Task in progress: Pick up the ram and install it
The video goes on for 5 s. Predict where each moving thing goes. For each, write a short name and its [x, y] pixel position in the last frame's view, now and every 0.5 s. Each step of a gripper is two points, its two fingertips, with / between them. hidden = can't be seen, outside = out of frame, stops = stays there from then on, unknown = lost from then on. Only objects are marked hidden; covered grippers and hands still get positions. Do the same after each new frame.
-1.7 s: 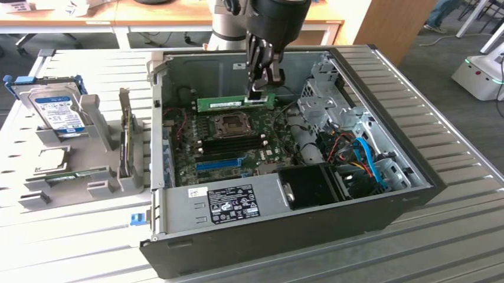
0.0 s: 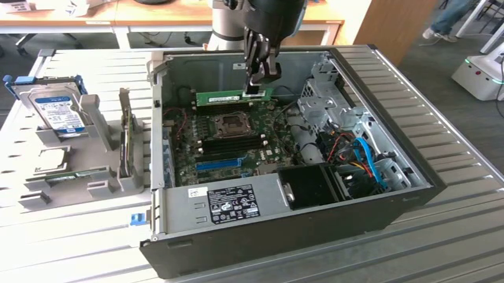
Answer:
green RAM stick: [233, 97] [233, 99] [233, 100] [233, 102] [233, 104] [234, 106] [234, 108] [233, 111] [232, 114] stops
black robot gripper: [252, 94]/[254, 91] [252, 96]/[253, 92] [251, 97]/[253, 94] [251, 99]/[253, 95] [251, 101]/[253, 97] [251, 103]/[252, 100] [250, 106]/[252, 103] [250, 109]/[251, 106] [250, 111]/[251, 108] [250, 113]/[251, 110] [249, 116]/[250, 112]

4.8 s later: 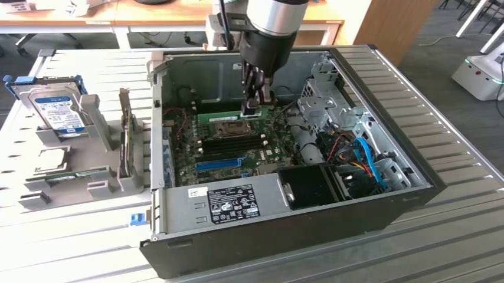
green RAM stick: [232, 116] [232, 118] [232, 120] [232, 121] [232, 123] [233, 125] [233, 127] [233, 129] [233, 132] [233, 134] [233, 136]
black robot gripper: [250, 115]/[251, 112] [249, 117]/[250, 113] [249, 118]/[250, 115] [248, 120]/[250, 117] [248, 121]/[250, 118] [248, 123]/[249, 120] [247, 125]/[249, 122] [247, 127]/[249, 124] [247, 129]/[249, 126] [247, 131]/[248, 128] [247, 134]/[248, 130]

